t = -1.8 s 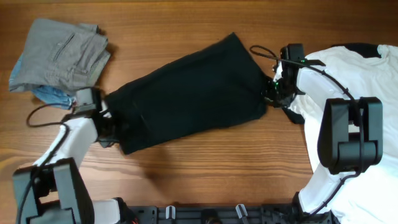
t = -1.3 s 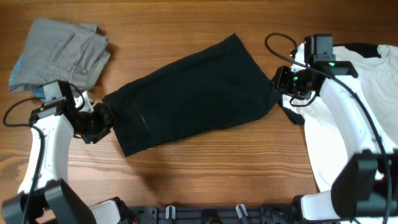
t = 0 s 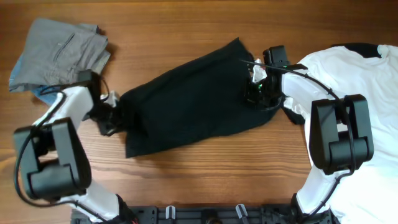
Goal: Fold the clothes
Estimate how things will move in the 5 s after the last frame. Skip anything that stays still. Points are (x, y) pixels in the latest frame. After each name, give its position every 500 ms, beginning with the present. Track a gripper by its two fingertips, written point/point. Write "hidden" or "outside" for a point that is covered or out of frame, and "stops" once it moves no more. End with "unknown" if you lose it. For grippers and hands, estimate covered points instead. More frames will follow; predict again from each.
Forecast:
black shorts: (198, 101) (144, 100) (164, 100) (180, 100) (181, 98) (184, 98) (194, 95) (206, 91) (216, 88) stops
robot's left gripper: (133, 127)/(134, 127) (96, 84)/(97, 84) (156, 80)/(156, 80) (186, 90)/(186, 90) (176, 75)/(176, 75) (187, 78)/(197, 75) (161, 67)/(162, 67) (159, 97)/(167, 95) (168, 102)/(172, 101) (197, 116)/(198, 116) (176, 104)/(179, 103)
robot's right gripper: (236, 99)/(238, 100) (238, 93)/(240, 94) (238, 94)/(241, 95) (236, 95)/(237, 95) (219, 120)/(219, 120) (220, 119)/(220, 119) (230, 89)/(238, 89) (193, 92)/(196, 92) (231, 89)/(235, 91) (242, 66)/(247, 67) (240, 90)/(246, 92)

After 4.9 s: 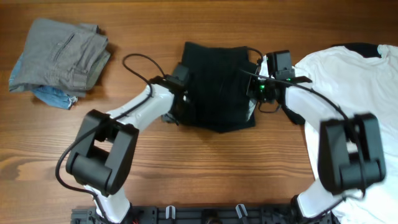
black shorts: (218, 87) (218, 81) (216, 77) (205, 84) (195, 90) (198, 86) (189, 77) (120, 50) (62, 45) (58, 55) (61, 56)
robot's left gripper: (183, 116)/(186, 116) (147, 78)/(155, 72) (183, 109)/(204, 94) (204, 99)/(204, 99) (167, 110)/(175, 104) (172, 97)/(187, 85) (182, 98)/(183, 98) (102, 19)/(103, 18) (25, 57)/(44, 37) outside/(4, 51) (51, 74)/(51, 74)
robot's right gripper: (242, 90)/(248, 92) (229, 83)/(237, 84) (231, 93)/(240, 95) (231, 97)/(240, 100) (221, 92)/(227, 92) (222, 100)/(225, 101) (225, 102)/(229, 104) (233, 86)/(238, 87) (234, 89)/(239, 90) stops

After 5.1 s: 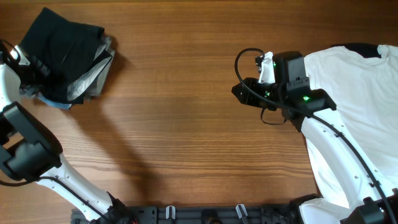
robot's left gripper: (53, 76)/(53, 75) (59, 41)/(100, 41) (75, 89)/(117, 89) (74, 89)/(116, 89) (74, 90)/(116, 89) (74, 90)/(116, 89) (74, 90)/(116, 89) (81, 77)/(127, 87) (104, 113)/(140, 119) (113, 117)/(145, 122) (113, 117)/(145, 122)
robot's right gripper: (233, 90)/(240, 91) (259, 87)/(268, 85) (269, 115)/(303, 98) (276, 107)/(315, 93) (262, 128)/(295, 114) (255, 127)/(286, 114) stops

